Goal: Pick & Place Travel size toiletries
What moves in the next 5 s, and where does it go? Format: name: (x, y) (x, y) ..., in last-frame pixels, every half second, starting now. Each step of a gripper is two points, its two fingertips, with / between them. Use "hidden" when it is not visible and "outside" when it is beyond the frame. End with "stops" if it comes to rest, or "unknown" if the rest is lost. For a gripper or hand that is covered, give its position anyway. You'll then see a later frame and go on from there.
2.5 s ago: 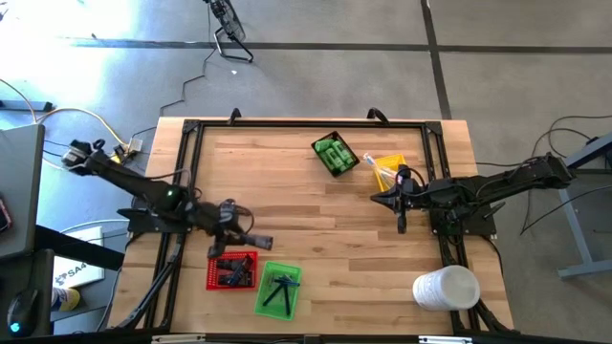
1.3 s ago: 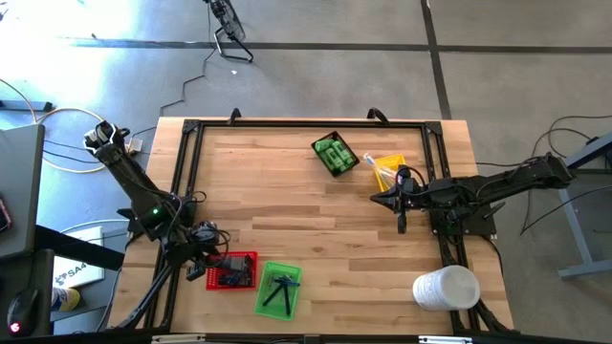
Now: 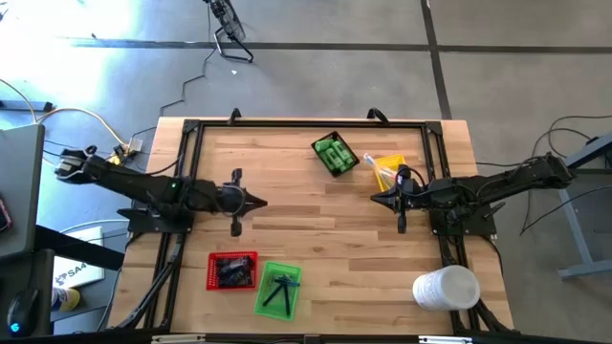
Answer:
robot's left gripper: (267, 202)/(267, 203) (269, 189)/(269, 190) (268, 190)/(268, 191) (257, 192)/(257, 192) (243, 189)/(243, 190) (234, 189)/(234, 190) (231, 192)/(231, 193) (240, 196)/(240, 197) stops
robot's right gripper: (371, 198)/(371, 198) (371, 196)/(371, 196) (371, 193)/(371, 193) (371, 193)/(371, 193) (371, 193)/(371, 193) (371, 193)/(371, 193) (371, 193)/(371, 193) (371, 193)/(371, 193) (388, 187)/(388, 186) (405, 179)/(404, 179) (416, 176)/(416, 176)

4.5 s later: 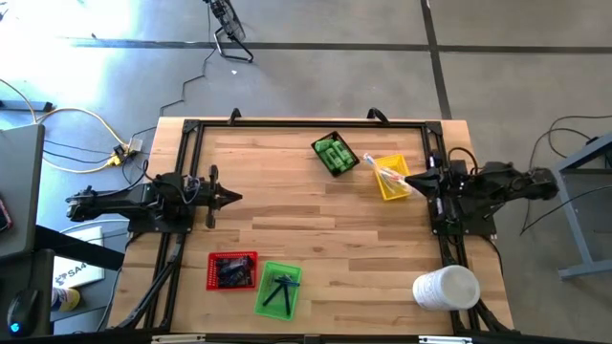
robot's right gripper: (405, 179)/(404, 179) (416, 176)/(416, 176) (413, 184)/(413, 184) (398, 194)/(398, 194) (389, 203)/(389, 203) stops

